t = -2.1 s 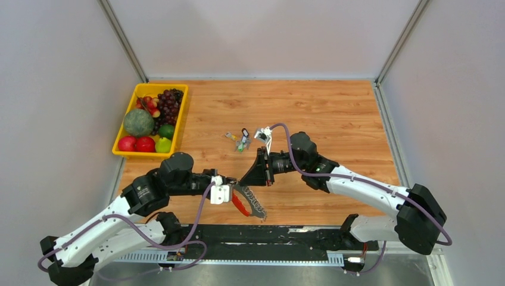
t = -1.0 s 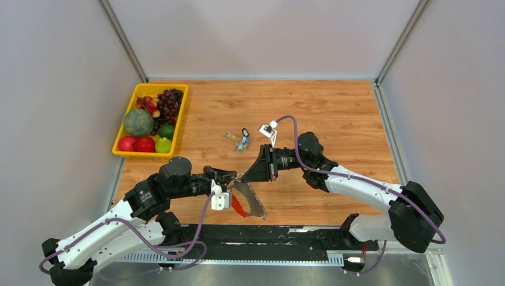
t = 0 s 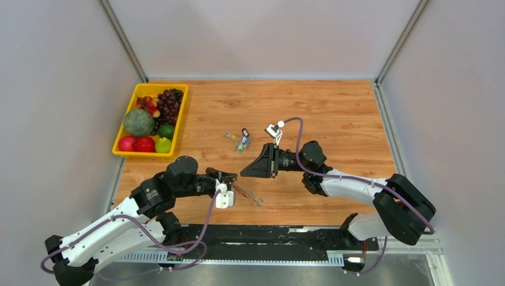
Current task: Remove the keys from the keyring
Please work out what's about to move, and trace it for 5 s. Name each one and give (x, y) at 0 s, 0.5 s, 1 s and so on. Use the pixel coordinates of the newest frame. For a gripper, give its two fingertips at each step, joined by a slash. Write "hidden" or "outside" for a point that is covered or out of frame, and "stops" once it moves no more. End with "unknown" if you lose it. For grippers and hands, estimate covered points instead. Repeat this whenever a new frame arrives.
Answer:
metal keyring holder with red handle: (247, 194) (244, 196) (242, 197) (245, 197) (240, 203) stops
robot's right gripper: (241, 171)/(240, 171) (246, 176)/(246, 170) (241, 197)/(240, 189) (239, 187)/(239, 180) (237, 190)/(236, 185) (236, 190)/(236, 185) (235, 187)/(235, 187) (235, 187)/(235, 187) (237, 192)/(237, 184) (236, 185)/(237, 177) (235, 186)/(236, 179)

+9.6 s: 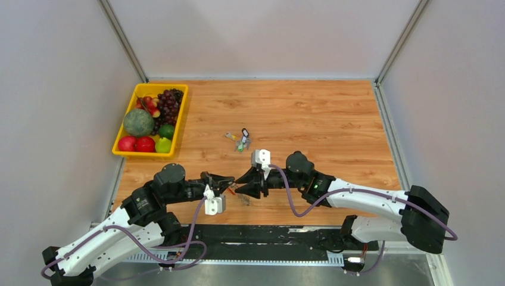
metal keyring holder with red handle: (238, 195) (235, 201) (235, 202) (237, 202) (239, 204) (236, 203) (244, 198) (247, 200) (243, 203) (241, 205) (243, 199)
robot's right gripper: (234, 190)/(235, 182) (232, 191)/(232, 186) (232, 188)/(232, 188) (235, 188)/(235, 188) (237, 189)/(237, 189) (236, 190)/(236, 190) (244, 180)/(244, 180) (244, 179)/(244, 179) stops

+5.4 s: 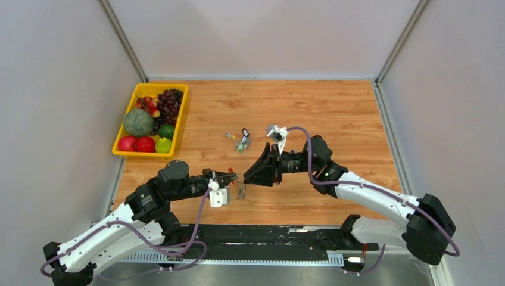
metal keyring holder with red handle: (238, 185) (239, 189) (237, 195) (235, 196) (236, 196) (238, 197) (241, 197) (245, 196) (242, 192) (240, 194) (238, 195)
robot's right gripper: (244, 180)/(243, 175) (242, 179)/(242, 172) (238, 185)/(238, 179) (235, 185)/(236, 181) (237, 180)/(239, 174) (236, 180)/(237, 179) (237, 181)/(237, 181) (243, 177)/(243, 177) (244, 176)/(247, 169) (239, 178)/(241, 171) (240, 181)/(241, 174)

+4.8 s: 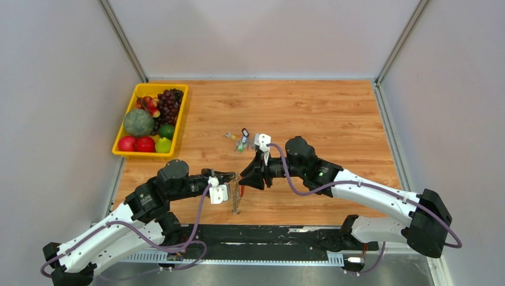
robot's right gripper: (239, 182)/(240, 175) (240, 181)/(241, 174) (236, 182)/(237, 175) (235, 181)/(236, 175) (235, 181)/(235, 178) (236, 181)/(236, 181) (236, 183)/(236, 183) (235, 181)/(235, 181) (238, 176)/(238, 176) (245, 161)/(245, 161) (251, 155)/(251, 152)

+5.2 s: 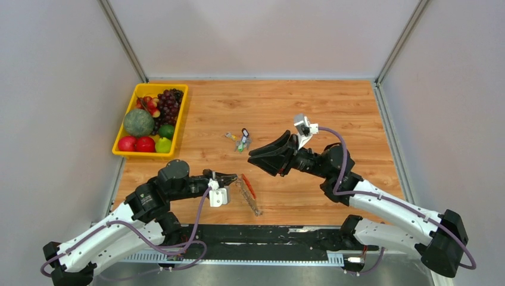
metal keyring holder with red handle: (249, 194) (245, 195) (236, 194) (234, 195) (237, 196) (246, 195) (234, 188) (246, 194) (246, 194) (240, 194) (232, 194)
robot's right gripper: (248, 158)/(249, 152) (247, 181)/(248, 174) (241, 186)/(241, 179) (237, 187)/(238, 181) (237, 185)/(237, 185) (244, 178)/(244, 178) (248, 177)/(250, 169) (244, 184)/(244, 174) (240, 188)/(240, 178) (237, 186)/(237, 182) (237, 183)/(237, 183)

